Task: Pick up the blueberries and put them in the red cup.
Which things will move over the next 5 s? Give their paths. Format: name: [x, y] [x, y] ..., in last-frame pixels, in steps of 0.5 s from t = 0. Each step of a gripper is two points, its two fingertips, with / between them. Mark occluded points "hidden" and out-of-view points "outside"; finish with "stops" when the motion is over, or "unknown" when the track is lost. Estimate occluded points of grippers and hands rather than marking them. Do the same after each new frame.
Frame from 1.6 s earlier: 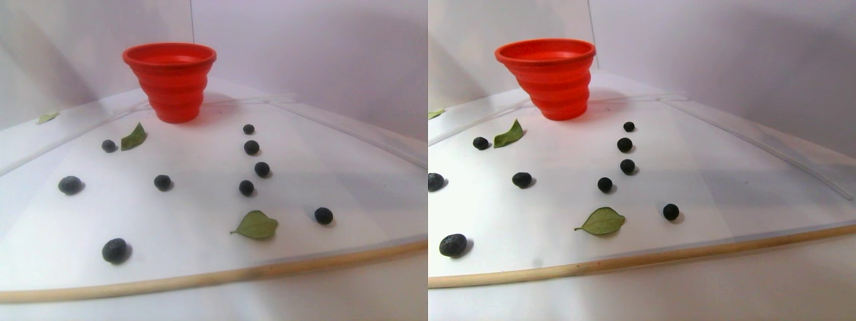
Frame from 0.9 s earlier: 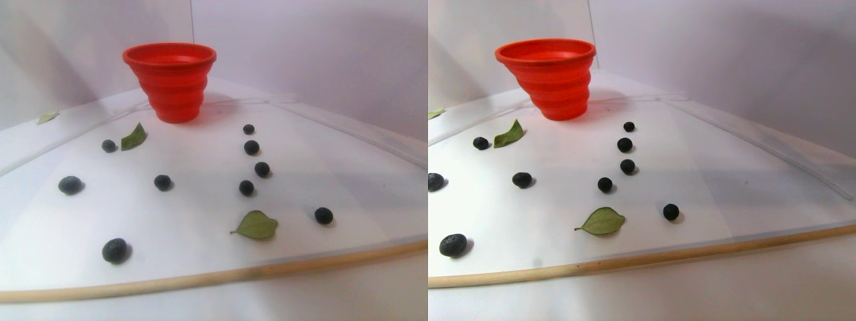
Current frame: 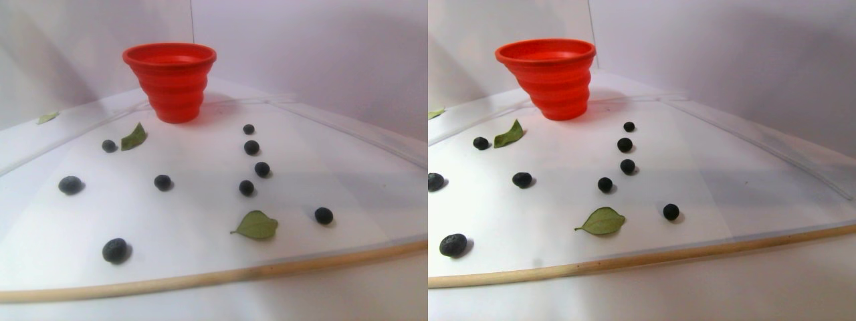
robot gripper: outside outside outside outside outside outside outside outside outside [258, 71]/[285, 70] [258, 93]/[283, 94]

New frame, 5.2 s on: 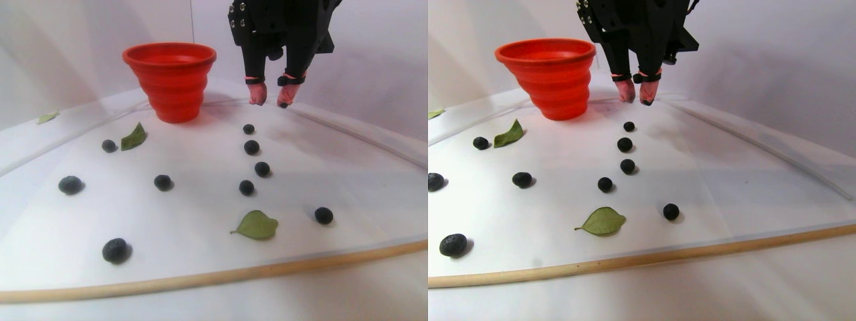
small blueberry: [249, 128] [249, 128] [249, 128] [249, 128] [249, 128] [249, 128] [248, 128] [247, 126] [247, 115] [247, 101] [241, 77]
robot gripper: [258, 104]/[282, 106] [251, 113]/[274, 115] [246, 122]/[269, 126] [241, 126]/[262, 130] [241, 127]/[262, 131] [242, 129]/[262, 133] [241, 130]/[259, 134] [241, 127]/[257, 131] [240, 115]/[257, 119] [238, 101]/[256, 104] [231, 80]/[250, 80]

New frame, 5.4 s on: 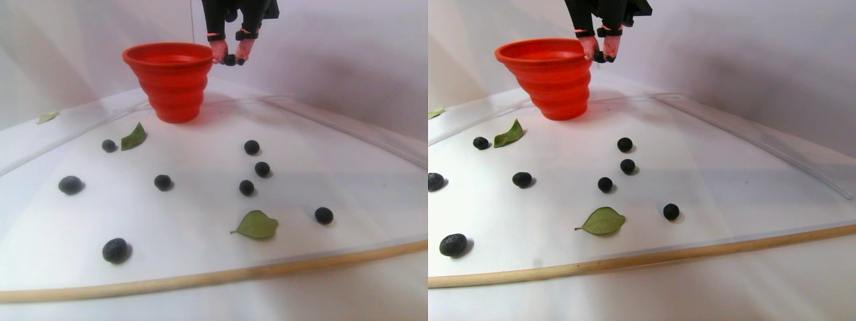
small blueberry: [229, 59] [214, 40] hidden hidden hidden hidden hidden hidden hidden hidden hidden
robot gripper: [221, 63]/[239, 63] [206, 43]/[225, 43] [194, 41]/[215, 42] [183, 44]/[205, 45] [179, 46]/[203, 47] [204, 46]/[228, 45] [223, 57]/[249, 54] [231, 82]/[260, 80] [235, 108]/[265, 105] [237, 125]/[267, 124] [235, 140]/[269, 139]

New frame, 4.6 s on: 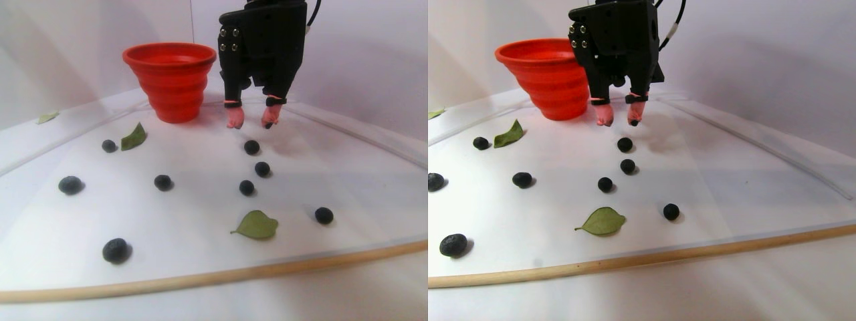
blueberry: [251, 147] [251, 147] [251, 147] [251, 147] [251, 147] [250, 147] [251, 144] [252, 133] [246, 114] [235, 90] [233, 75]
robot gripper: [237, 128]/[267, 127] [234, 143]/[269, 142] [236, 146]/[268, 144] [237, 149]/[267, 148] [237, 151]/[265, 151] [238, 151]/[263, 151] [240, 148]/[264, 147] [239, 137]/[264, 135] [232, 118]/[258, 115] [221, 94]/[247, 92] [218, 79]/[245, 76]

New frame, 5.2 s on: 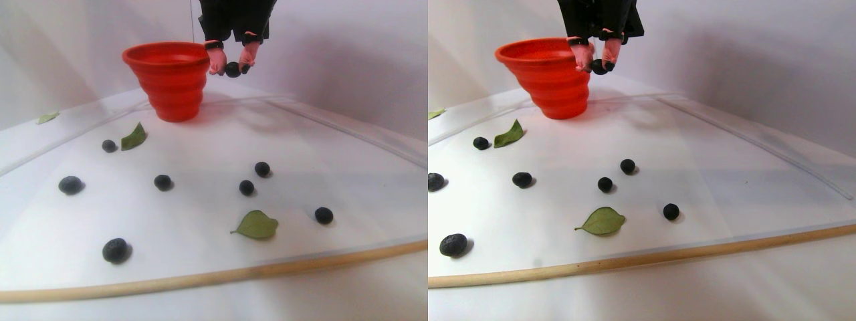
blueberry: [233, 70] [233, 60] [230, 39] [207, 35] [191, 35] hidden hidden hidden hidden hidden hidden
robot gripper: [218, 74]/[245, 71] [219, 64]/[245, 63] [217, 43]/[242, 40] [195, 39]/[219, 38] [178, 38]/[201, 40] [174, 42]/[202, 43] [190, 44]/[219, 41] [213, 35]/[243, 31] [229, 55]/[262, 49] [235, 82]/[270, 76] [239, 107]/[277, 103]

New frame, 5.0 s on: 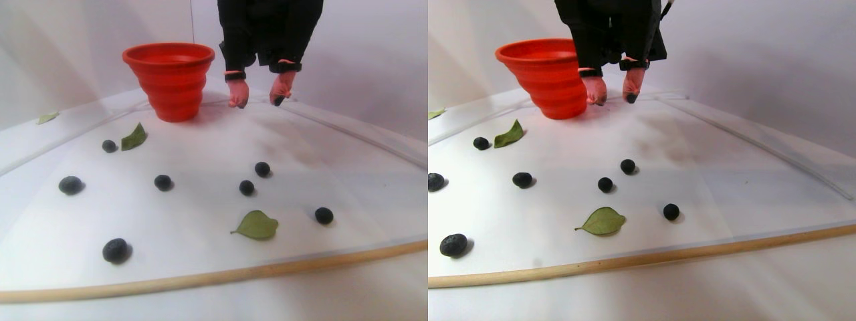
robot gripper: [239, 107]/[277, 103] [244, 133]/[282, 131] [247, 155]/[286, 155] [245, 158]/[283, 159] [243, 162]/[280, 164] [241, 167]/[280, 168] stops

